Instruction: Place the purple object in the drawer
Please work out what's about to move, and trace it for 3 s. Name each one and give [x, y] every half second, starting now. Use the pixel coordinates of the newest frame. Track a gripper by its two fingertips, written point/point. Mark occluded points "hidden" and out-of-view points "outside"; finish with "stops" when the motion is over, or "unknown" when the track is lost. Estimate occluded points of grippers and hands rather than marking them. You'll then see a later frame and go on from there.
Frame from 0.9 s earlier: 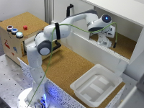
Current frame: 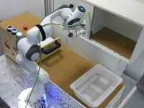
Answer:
small purple block: [70, 35] [58, 33] [48, 32] hidden hidden hidden [42, 44]
gripper: [73, 32]/[70, 32] [60, 29]/[58, 30] [50, 28]/[48, 29] [44, 31]/[42, 32] [43, 36]/[40, 38] [43, 38]/[40, 39] [45, 36]/[38, 39]

